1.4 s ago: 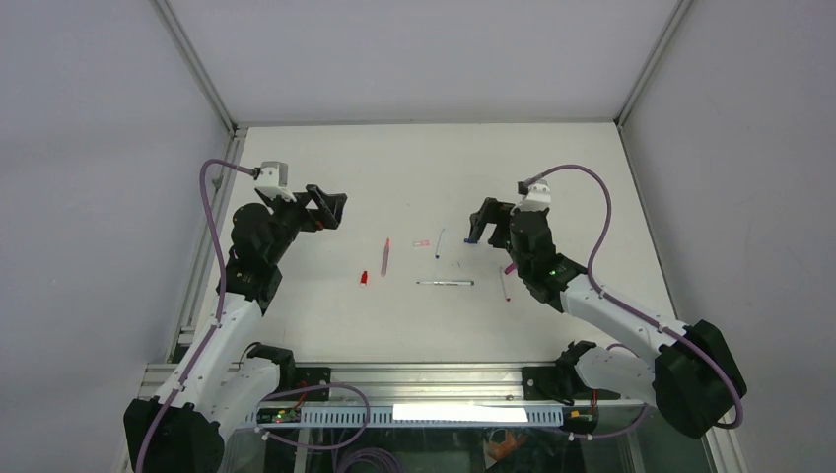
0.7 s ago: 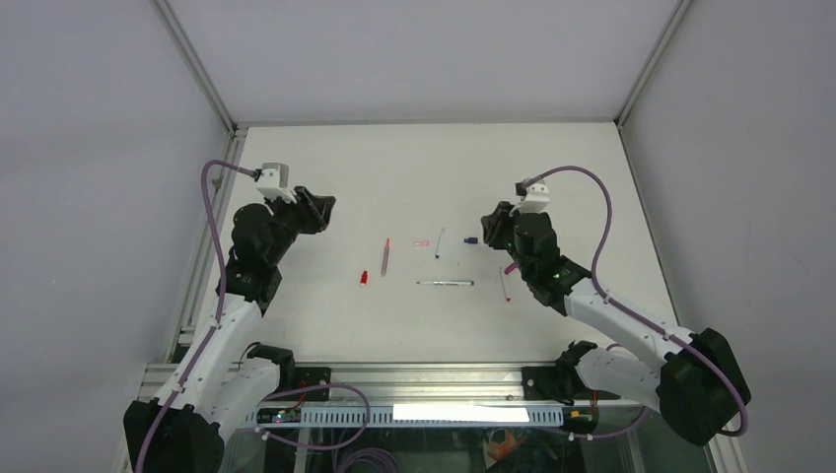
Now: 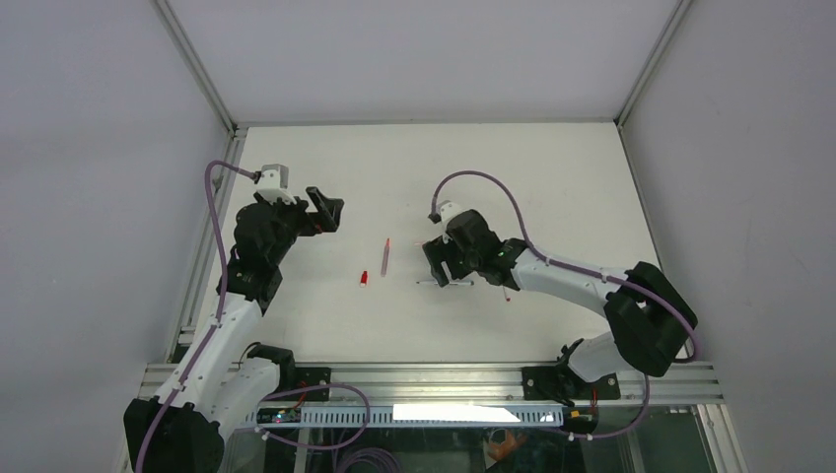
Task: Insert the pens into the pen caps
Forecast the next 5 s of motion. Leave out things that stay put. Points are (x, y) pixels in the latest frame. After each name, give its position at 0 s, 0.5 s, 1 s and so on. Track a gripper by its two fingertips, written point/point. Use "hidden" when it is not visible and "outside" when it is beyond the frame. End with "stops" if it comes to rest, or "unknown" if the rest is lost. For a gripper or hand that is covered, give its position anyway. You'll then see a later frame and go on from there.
white marker pen: (445, 282) (445, 283) (445, 284) (445, 286) (434, 254) (423, 224) (423, 214) (424, 213) (424, 217) (420, 221) (404, 227)
robot's left gripper: (305, 201)/(340, 199) (304, 203)/(339, 201) (302, 204)/(337, 201) (302, 206)/(337, 202) (309, 205)/(343, 204) (365, 215)/(388, 227) (408, 228)/(424, 241) (417, 223)/(432, 235) (432, 229)/(433, 230) (429, 236)/(430, 237) (404, 245)/(406, 246)
robot's right gripper: (435, 271)/(459, 256) (440, 282)/(456, 267) (439, 288)/(451, 275) (440, 284)/(442, 281) (438, 280)/(439, 280) (423, 220)/(424, 220) (425, 208)/(425, 207) (425, 211)/(426, 211) (425, 211)/(425, 211) (430, 217)/(432, 216) (506, 211)/(535, 224)

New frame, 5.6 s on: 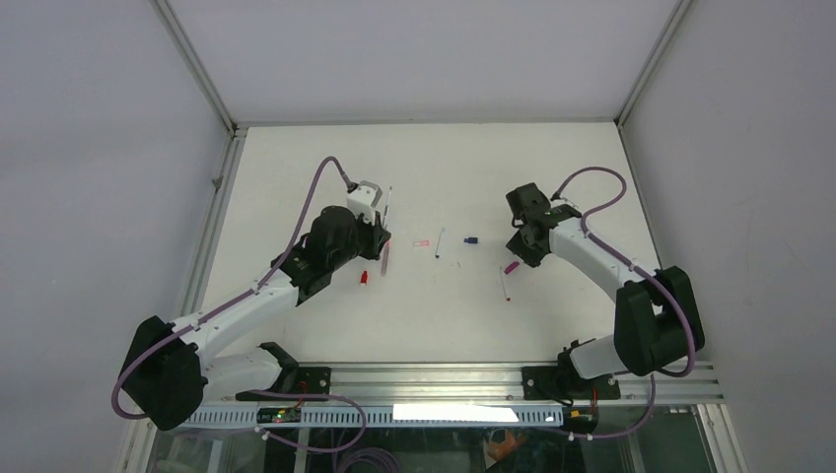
white marker pen: (385, 216) (384, 214) (398, 222) (412, 229) (422, 232) stops
magenta pen cap: (511, 268) (511, 268) (503, 241) (494, 214) (479, 197) (467, 186) (453, 193) (444, 199) (440, 201) (437, 203) (435, 205)
robot's left gripper: (386, 233)/(388, 234) (384, 233)/(386, 234) (384, 234)/(386, 235) (410, 250)/(411, 251) (422, 254)/(423, 256) (429, 260)/(429, 262) (429, 261)/(430, 262) (429, 260)/(430, 262) (427, 258)/(428, 259) stops
robot's right gripper: (518, 252)/(527, 259) (511, 261)/(521, 269) (514, 263)/(514, 263) (501, 211)/(501, 211) (483, 189)/(483, 189) (467, 183)/(468, 183) (452, 189)/(453, 189) (445, 195)/(446, 195) (440, 198)/(441, 198) stops

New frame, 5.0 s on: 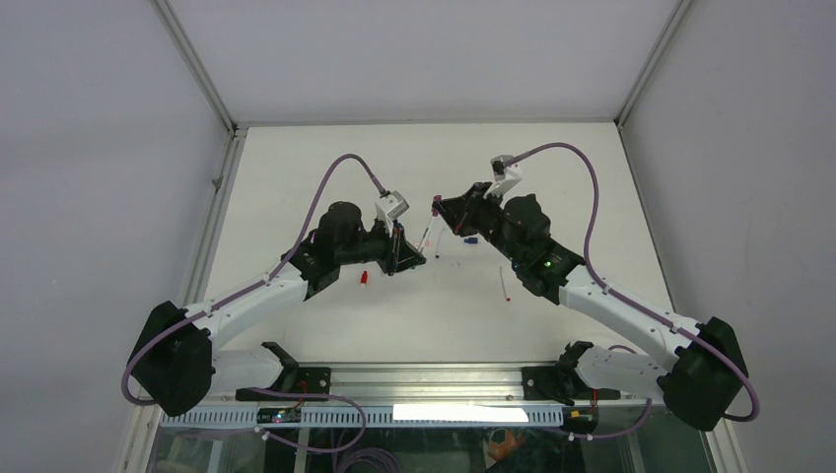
white marker pen: (425, 235) (422, 235) (418, 237) (414, 238) (409, 239) (403, 237) (397, 238) (395, 242) stops
magenta pen cap: (435, 205) (432, 209) (427, 213) (422, 216) (417, 216) (412, 215) (406, 216) (401, 221) stops
robot's left gripper: (423, 256)/(424, 258) (422, 253)/(423, 254) (419, 253)/(420, 254) (414, 254)/(415, 255) (408, 253)/(409, 254) (401, 251)/(402, 252) (395, 248)/(396, 249) (398, 260)/(400, 262) (399, 260)/(400, 262) (396, 257)/(397, 259) (391, 256)/(393, 257)
robot's right gripper: (437, 202)/(437, 202) (433, 206)/(434, 206) (429, 212)/(429, 212) (423, 215)/(423, 215) (418, 215)/(418, 215) (412, 215)/(412, 215) (405, 216)/(406, 216) (399, 225)/(399, 224) stops

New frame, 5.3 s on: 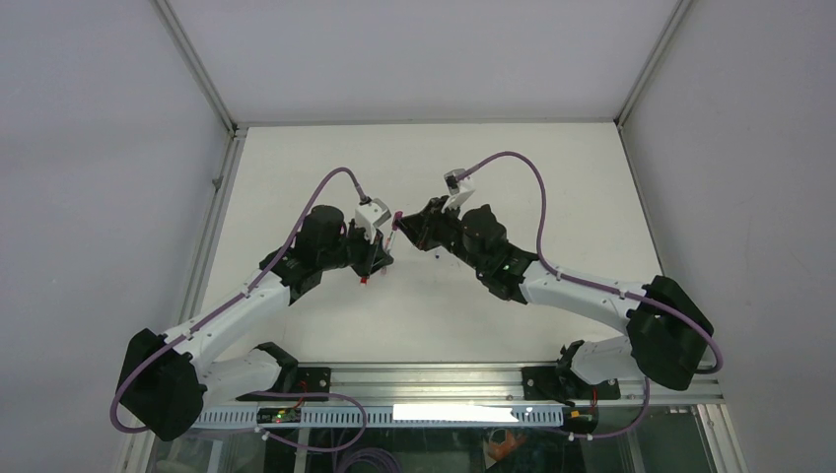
white marker pen: (389, 240) (394, 222) (401, 217) (408, 221) (410, 223) (410, 223) (408, 223) (404, 222) (398, 208) hidden hidden
magenta pen cap: (396, 220) (398, 201) (405, 196) (412, 201) (414, 203) (414, 203) (412, 203) (410, 201) (404, 188) hidden hidden
robot's left gripper: (391, 255)/(392, 256) (399, 235)/(400, 237) (407, 230)/(408, 232) (413, 236)/(415, 238) (415, 239)/(416, 241) (415, 239)/(416, 241) (411, 236)/(412, 238) (408, 241)/(409, 243) (397, 223)/(399, 224) (351, 242)/(353, 242) (340, 252)/(343, 252)
robot's right gripper: (397, 222)/(398, 221) (400, 232)/(420, 228) (414, 233)/(434, 221) (410, 213)/(429, 199) (406, 200)/(418, 191) (410, 196)/(410, 196) (407, 195)/(408, 194) (407, 199)/(407, 199) (464, 162)/(493, 157) (472, 203)/(507, 205) (468, 214)/(502, 215)

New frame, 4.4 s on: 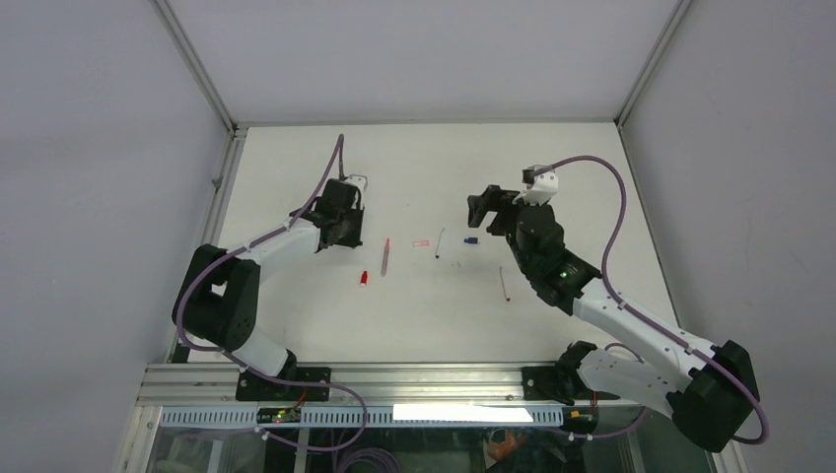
pink highlighter pen: (385, 257) (385, 257) (385, 257) (385, 257) (385, 257) (385, 257) (386, 257) (386, 256) (389, 257) (397, 252) (394, 223)
robot's left gripper: (356, 238)/(358, 239) (342, 250)/(344, 250) (342, 256)/(344, 256) (337, 257)/(350, 255) (330, 264)/(345, 260) (315, 236)/(331, 231) (317, 248)/(332, 243) (317, 249)/(332, 244) (317, 247)/(332, 243) (330, 246)/(348, 242) (372, 237)/(385, 240)
robot's right gripper: (472, 196)/(506, 199) (469, 211)/(504, 213) (460, 213)/(493, 214) (448, 217)/(478, 216) (413, 218)/(434, 218) (384, 228)/(400, 229) (386, 247)/(396, 247) (386, 249)/(393, 249) (389, 248)/(389, 248) (398, 244)/(399, 244) (394, 215)/(394, 215)

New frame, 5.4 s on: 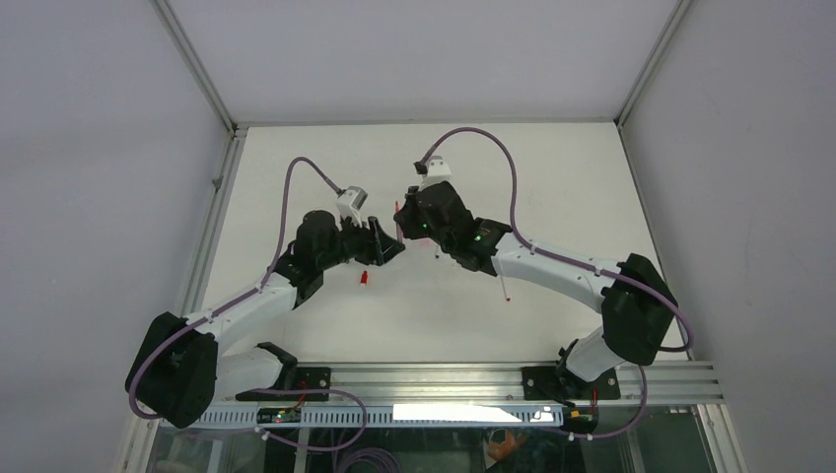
pink highlighter pen: (398, 223) (397, 224) (393, 229) (383, 238) (376, 239) (374, 240) (370, 240) (354, 235) (349, 233) stops
translucent pink pen cap: (421, 243) (421, 243) (421, 243) (421, 243) (421, 243) (421, 243) hidden (387, 213) (377, 203) hidden hidden
robot's left gripper: (390, 241)/(403, 245) (398, 236)/(403, 237) (399, 237)/(401, 238) (385, 250)/(387, 251) (379, 252)/(381, 253) (376, 253)/(378, 254) (376, 256)/(378, 256) (362, 247)/(364, 247) (354, 246)/(356, 246) stops
robot's right gripper: (398, 215)/(399, 215) (396, 217)/(397, 217) (396, 217)/(398, 217) (424, 196)/(443, 196) (431, 234)/(442, 220) (421, 250)/(427, 238) (416, 247)/(420, 237) (398, 225)/(407, 209) (359, 182)/(371, 169) stops

